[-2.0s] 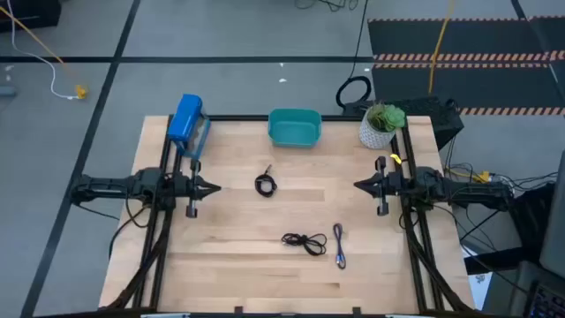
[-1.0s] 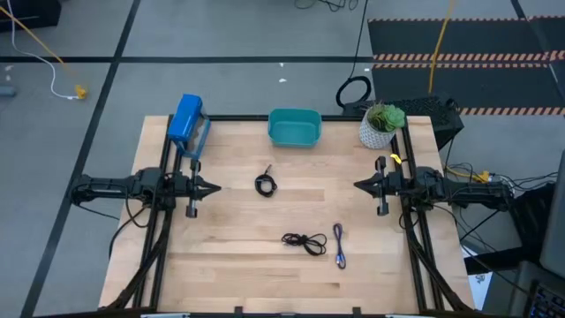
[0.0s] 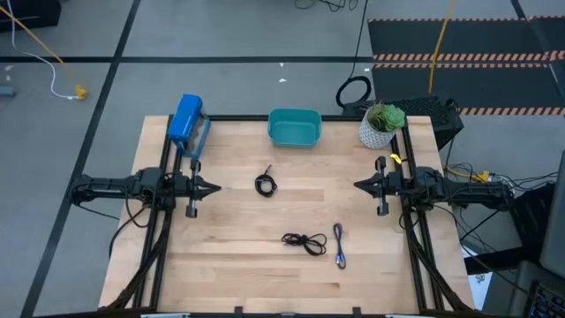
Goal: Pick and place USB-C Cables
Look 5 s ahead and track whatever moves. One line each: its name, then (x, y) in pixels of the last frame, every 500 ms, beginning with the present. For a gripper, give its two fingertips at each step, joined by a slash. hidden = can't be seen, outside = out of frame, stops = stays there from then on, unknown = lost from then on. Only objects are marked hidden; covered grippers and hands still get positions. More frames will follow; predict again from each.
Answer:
robot's left gripper: (221, 189)/(221, 190) (221, 189)/(221, 190) (221, 189)/(221, 190) (221, 189)/(221, 190) (221, 189)/(221, 190) (221, 189)/(221, 190) (213, 181)/(213, 182) (193, 165)/(193, 166) (193, 149)/(193, 150) (214, 155)/(214, 156) (220, 156)/(220, 157)
robot's right gripper: (352, 186)/(352, 186) (353, 186)/(353, 186) (354, 185)/(354, 185) (361, 178)/(361, 178) (367, 168)/(367, 168) (369, 159)/(369, 159) (368, 159)/(368, 159) (369, 157)/(369, 157) (370, 154)/(370, 154) (369, 154)/(369, 154) (359, 161)/(359, 161)

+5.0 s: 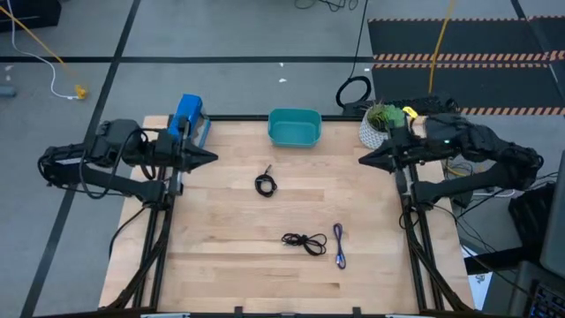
robot's left gripper: (220, 156)/(220, 157) (230, 160)/(230, 162) (239, 165)/(239, 167) (240, 166)/(240, 167) (246, 176)/(246, 178) (259, 192)/(258, 193) (261, 200)/(260, 201) stops
robot's right gripper: (359, 161)/(359, 161) (358, 176)/(358, 176) (360, 185)/(360, 185) (354, 203)/(354, 203) (344, 229)/(344, 229) (342, 239)/(342, 239) (336, 242)/(335, 241) (339, 245)/(331, 242) (338, 244)/(330, 241) (339, 243)/(332, 240) (335, 241)/(335, 241)

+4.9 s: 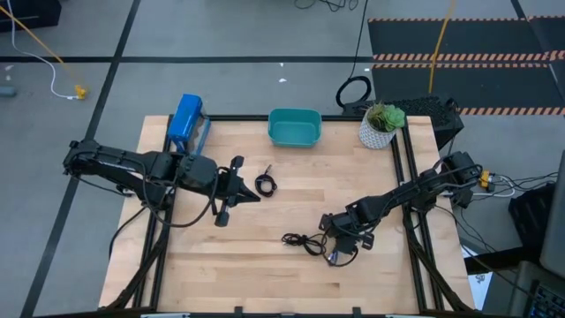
blue bundled USB cable: (339, 244) (333, 237) (327, 230) (321, 218) (315, 198) (309, 192) (308, 174) (312, 146) (313, 123) (308, 124) (302, 125)
robot's left gripper: (261, 199)/(260, 201) (261, 199)/(260, 201) (261, 199)/(260, 200) (261, 199)/(260, 200) (260, 201)/(260, 202) (256, 205)/(256, 206) (254, 199)/(254, 200) (258, 180)/(258, 181) (260, 168)/(260, 169) stops
robot's right gripper: (336, 241)/(335, 241) (333, 241)/(333, 241) (331, 241)/(330, 240) (323, 216)/(323, 216) (319, 194)/(319, 193) (309, 198)/(309, 197) (314, 177)/(314, 176) (316, 138)/(316, 137) (312, 126)/(312, 125) (299, 124)/(299, 123) (298, 128)/(298, 127)

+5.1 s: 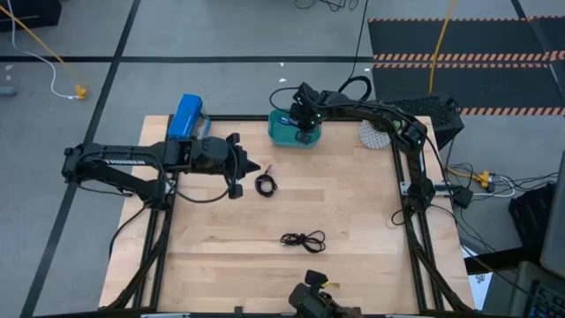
blue bundled USB cable: (301, 125) (300, 129) (298, 132) (295, 135) stops
robot's left gripper: (260, 167)/(260, 168) (260, 167)/(260, 168) (260, 167)/(260, 168) (261, 166)/(261, 167) (261, 171)/(261, 172) (261, 182)/(261, 183) (263, 188)/(263, 189) (252, 193)/(252, 194) (243, 186)/(243, 187) (240, 181)/(240, 182) (245, 177)/(245, 177)
robot's right gripper: (297, 128)/(297, 127) (297, 133)/(297, 133) (296, 134)/(297, 133) (295, 130)/(297, 124) (310, 150)/(313, 142) (331, 186)/(333, 180) (333, 199)/(332, 197) stops

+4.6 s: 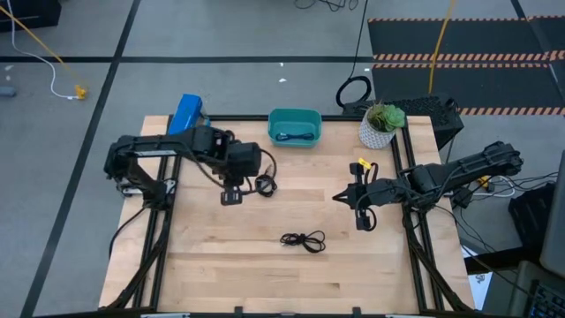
robot's left gripper: (242, 180)/(242, 181) (247, 176)/(247, 177) (258, 183)/(258, 184) (262, 195)/(260, 197) (265, 189)/(260, 197) (265, 188)/(260, 197) (265, 187)/(260, 195) (265, 188)/(261, 194) (262, 191)/(261, 192) (261, 184)/(260, 186) (260, 174)/(260, 176)

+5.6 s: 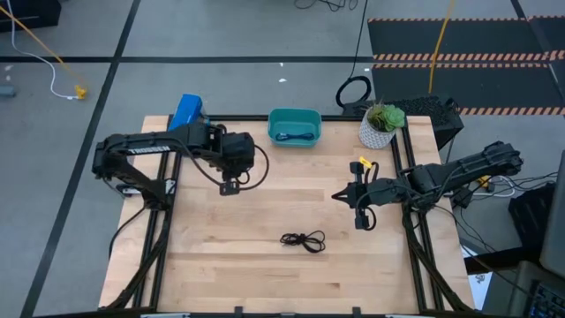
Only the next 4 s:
robot's left gripper: (240, 169)/(240, 172) (248, 167)/(248, 170) (265, 147)/(265, 149) (284, 129)/(284, 132) (291, 125)/(291, 127) (287, 131)/(288, 133) (289, 133)/(289, 135) (288, 133)/(289, 139) (286, 128)/(287, 135)

